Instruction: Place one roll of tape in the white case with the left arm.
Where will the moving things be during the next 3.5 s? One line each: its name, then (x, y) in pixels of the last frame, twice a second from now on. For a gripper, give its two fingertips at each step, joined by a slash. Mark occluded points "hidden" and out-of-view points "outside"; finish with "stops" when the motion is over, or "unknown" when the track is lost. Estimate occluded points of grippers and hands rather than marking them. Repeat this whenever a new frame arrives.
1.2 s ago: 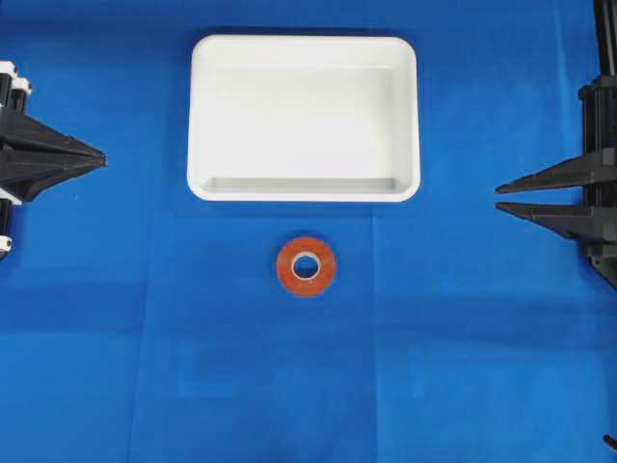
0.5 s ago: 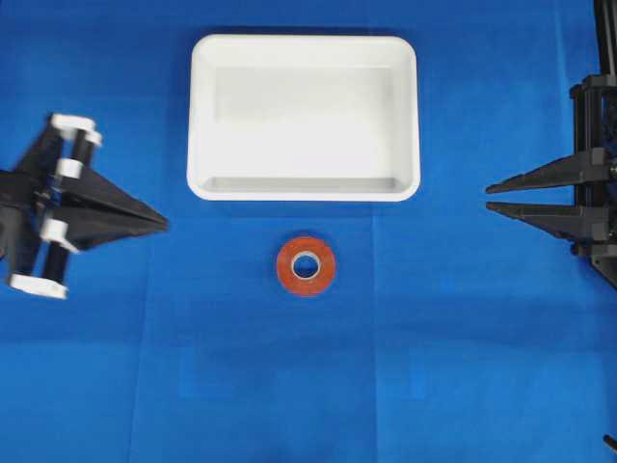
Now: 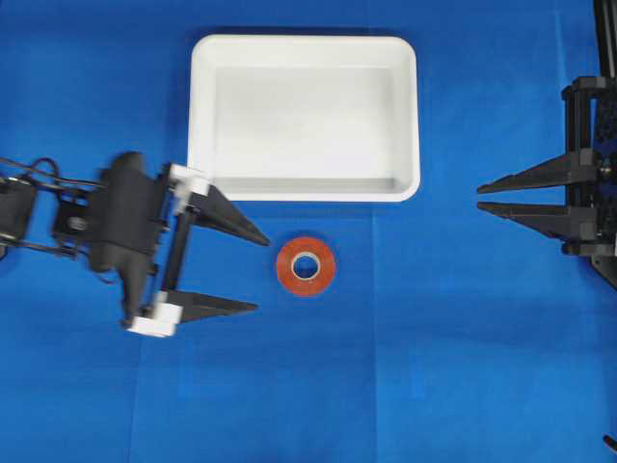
orange tape roll: (306, 266) (306, 266) (308, 257) (311, 247) (312, 231) (306, 191) (301, 150) (297, 125)
robot's left gripper: (269, 238)/(253, 314) (299, 261)/(295, 325) (310, 261)/(310, 319) (300, 273)/(300, 293) (318, 206)/(317, 229) (311, 127)/(314, 146) (305, 131)/(309, 153) (297, 97)/(307, 154)
robot's right gripper: (488, 178)/(488, 175) (475, 174)/(475, 172) (472, 179)/(472, 176) (471, 179)/(471, 177) (468, 181)/(468, 179) (465, 182)/(464, 180) stops

